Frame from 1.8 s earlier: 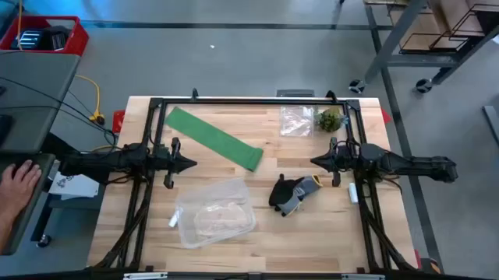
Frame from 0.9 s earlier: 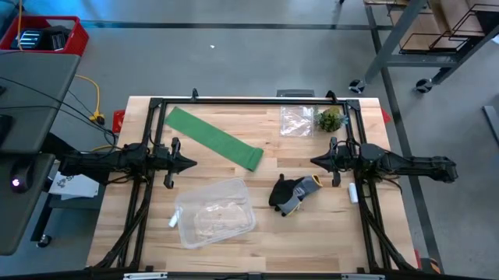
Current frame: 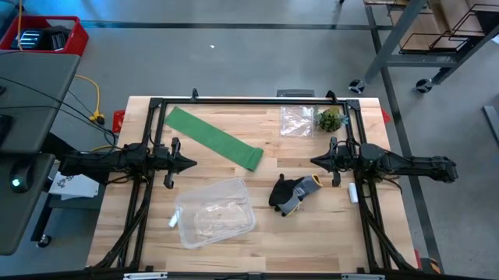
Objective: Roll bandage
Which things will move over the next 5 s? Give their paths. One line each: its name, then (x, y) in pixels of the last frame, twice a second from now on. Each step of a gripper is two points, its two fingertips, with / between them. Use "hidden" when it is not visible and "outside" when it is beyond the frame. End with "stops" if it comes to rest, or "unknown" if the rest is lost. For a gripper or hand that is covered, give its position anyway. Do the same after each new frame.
clear plastic container: (215, 212) (215, 212) (215, 212) (215, 212) (215, 212) (215, 212) (215, 212) (215, 212) (215, 212) (215, 212) (221, 201)
robot's left gripper: (197, 165)/(197, 165) (197, 164)/(197, 165) (182, 137)/(182, 137) (210, 123)/(210, 123) (241, 135)/(241, 135) (221, 132)/(221, 132) (210, 162)/(210, 162) (196, 195)/(198, 200) (204, 187)/(205, 192) (198, 187)/(200, 196) (204, 187)/(205, 189)
robot's right gripper: (309, 161)/(309, 161) (309, 161)/(309, 161) (309, 161)/(309, 161) (309, 161)/(309, 161) (311, 155)/(311, 155) (295, 150)/(295, 150) (265, 164)/(265, 164) (271, 156)/(271, 156) stops

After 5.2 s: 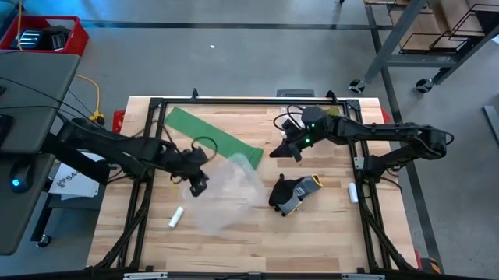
clear plastic container: (225, 194) (234, 154) (246, 124) (247, 118) (255, 108) (264, 98) (264, 105) (265, 112) stops
robot's left gripper: (207, 176)/(208, 178) (211, 137)/(211, 138) (223, 115)/(224, 116) (223, 109)/(224, 110) (226, 105)/(228, 107) (215, 100)/(219, 106) (191, 88)/(197, 94) (191, 90)/(197, 95) (189, 92)/(195, 98) (189, 103)/(194, 108) (195, 119)/(198, 124)
robot's right gripper: (269, 156)/(269, 156) (267, 120)/(267, 120) (267, 107)/(267, 107) (275, 97)/(282, 85) (273, 88)/(277, 83) (291, 78)/(291, 77) (288, 100)/(289, 100) (288, 109)/(290, 108) (291, 98)/(299, 94) (280, 131)/(289, 126) (258, 156)/(265, 158)

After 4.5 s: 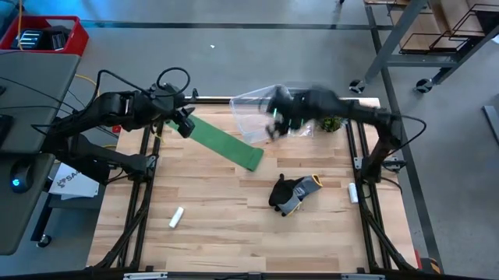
green bandage: (214, 139) (215, 139) (216, 139) (216, 139) (216, 139) (220, 149) (223, 155) (226, 160) (228, 165) (231, 166) (235, 168)
clear plastic container: (265, 114) (265, 114) (265, 114) (266, 110) (266, 109) (264, 118) (261, 124) (257, 127) (254, 130) stops
small clear plastic bag: (297, 121) (297, 121) (297, 121) (297, 121) (296, 121) (293, 122) (290, 123) (287, 124) stops
robot's left gripper: (189, 103)/(194, 108) (195, 119)/(198, 124) (196, 119)/(199, 124) (196, 119)/(199, 124) (196, 119)/(200, 124) (196, 119)/(199, 124) (197, 123)/(201, 128) (203, 142)/(206, 146) (200, 154)/(204, 158) (200, 147)/(203, 149) (199, 152)/(201, 153)
robot's right gripper: (280, 131)/(289, 126) (258, 156)/(265, 158) (253, 155)/(260, 159) (252, 160)/(260, 163) (257, 161)/(259, 162) (255, 172)/(256, 172) (266, 188)/(266, 188) (267, 185)/(267, 185) (266, 177)/(266, 177) (265, 177)/(266, 177) (272, 179)/(272, 179)

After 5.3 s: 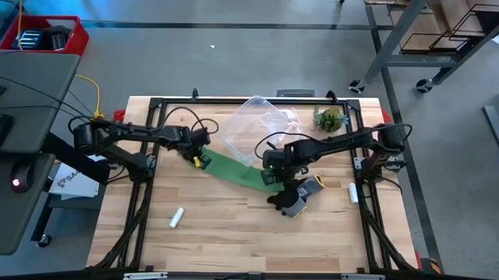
green bandage: (233, 170) (232, 173) (240, 172) (246, 177) (248, 192) (251, 200) (252, 199) (257, 198) stops
clear plastic container: (253, 131) (253, 133) (258, 133) (266, 137) (271, 148) (268, 153) stops
small clear plastic bag: (285, 124) (283, 124) (284, 124) (286, 126) (290, 135) (292, 142) stops
black and grey gloves: (296, 194) (297, 193) (298, 195) (300, 204) (302, 227) (303, 237) stops
robot's left gripper: (195, 161)/(195, 161) (199, 171)/(199, 171) (209, 163)/(209, 163) (208, 179)/(208, 179) (204, 201)/(204, 201) (204, 201)/(204, 201) (208, 199)/(208, 199) (210, 194)/(210, 194) (211, 187)/(214, 189) (211, 193)/(213, 194) (199, 194)/(199, 194)
robot's right gripper: (279, 181)/(279, 181) (285, 170)/(285, 170) (294, 157)/(294, 157) (297, 178)/(297, 178) (303, 209)/(303, 209) (307, 196)/(307, 196) (308, 196)/(308, 196) (308, 196)/(308, 196) (308, 196)/(308, 196) (308, 196)/(308, 196) (313, 195)/(313, 195)

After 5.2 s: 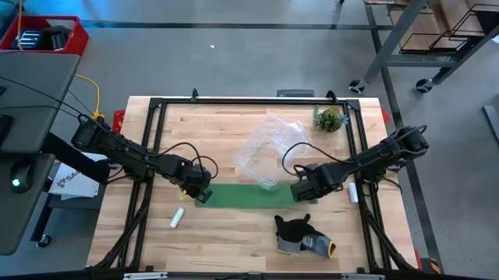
clear plastic container: (269, 151) (270, 150) (270, 151) (270, 151) (268, 147) (260, 136) stops
robot's left gripper: (197, 195)/(197, 195) (196, 193)/(196, 194) (198, 193)/(198, 193) (197, 192)/(197, 192) (197, 192)/(197, 192) (196, 194)/(196, 194) (191, 195)/(191, 195) (192, 195)/(192, 195) (187, 193)/(188, 194) (206, 182)/(207, 182) (208, 183)/(209, 183)
robot's right gripper: (313, 192)/(313, 192) (311, 193)/(315, 193) (309, 196)/(318, 194) (302, 187)/(311, 185) (278, 174)/(278, 174) (270, 151)/(270, 151) (283, 154)/(283, 154) (283, 154)/(283, 154) (284, 156)/(284, 156) (312, 188)/(312, 188) (311, 200)/(311, 200)

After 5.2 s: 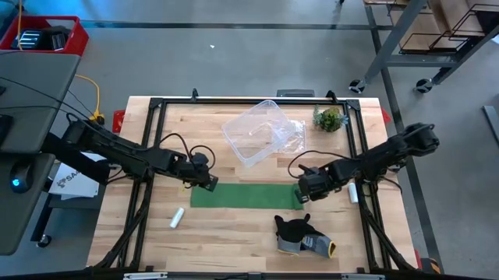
green bandage: (247, 196) (246, 196) (240, 196) (239, 196) (239, 196) (239, 196) (239, 196) (236, 196) (232, 196) stops
robot's left gripper: (210, 181)/(211, 182) (211, 181)/(211, 181) (211, 179)/(212, 179) (213, 191)/(214, 192) (211, 198)/(211, 198) (209, 196)/(209, 196) (208, 198)/(208, 198) stops
robot's right gripper: (311, 198)/(311, 198) (301, 198)/(301, 198) (281, 195)/(281, 195) (293, 191)/(293, 191) (297, 194)/(297, 194) (301, 200)/(301, 200) (295, 201)/(295, 201) (282, 199)/(282, 199) (268, 191)/(268, 191) (284, 197)/(284, 197) (275, 197)/(275, 197)

